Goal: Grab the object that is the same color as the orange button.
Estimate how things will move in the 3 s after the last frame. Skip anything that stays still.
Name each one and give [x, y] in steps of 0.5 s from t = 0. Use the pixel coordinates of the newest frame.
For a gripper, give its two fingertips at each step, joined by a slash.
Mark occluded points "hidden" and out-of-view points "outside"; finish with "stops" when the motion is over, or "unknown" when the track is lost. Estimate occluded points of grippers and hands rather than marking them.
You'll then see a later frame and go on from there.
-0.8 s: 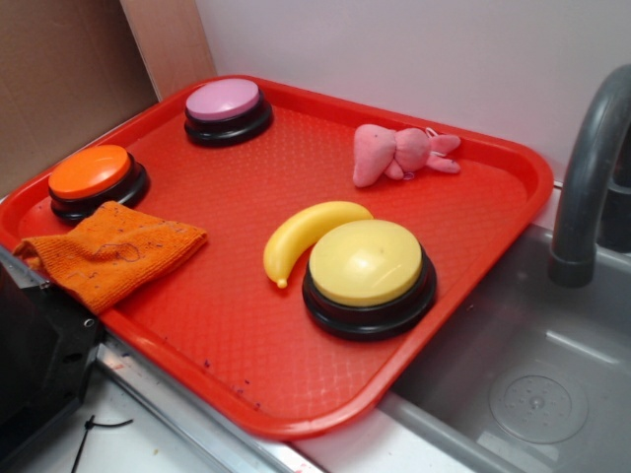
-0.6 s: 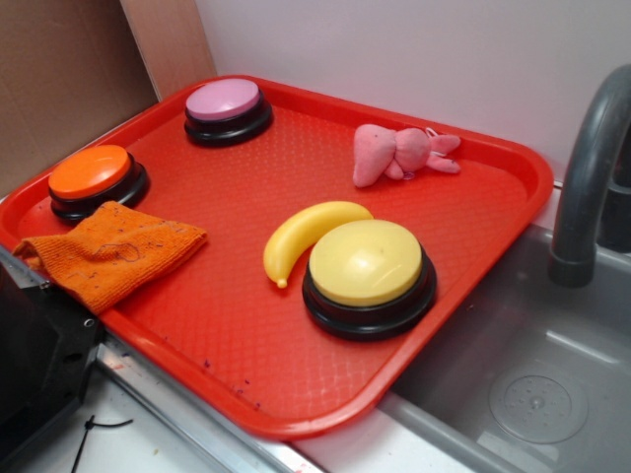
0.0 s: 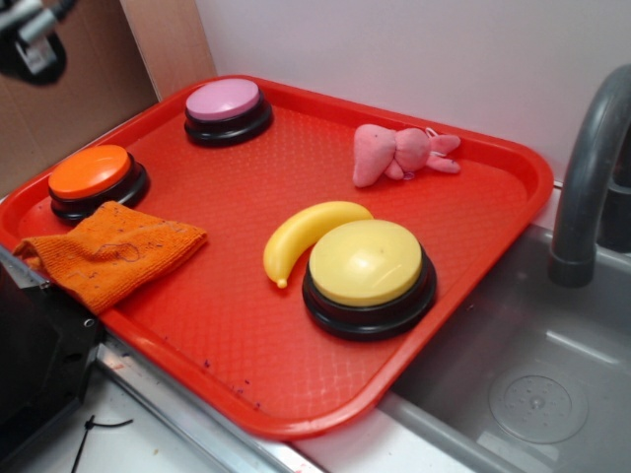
orange cloth: [111, 254] [112, 255] [114, 257] [117, 259] [115, 259] [122, 187] [120, 41]
robot's right gripper: outside/[30, 59] [39, 163]/[92, 173] [67, 255]/[122, 269] [77, 269]/[123, 285] [85, 272]/[110, 280] [96, 205]/[113, 210] [100, 38]/[117, 38]

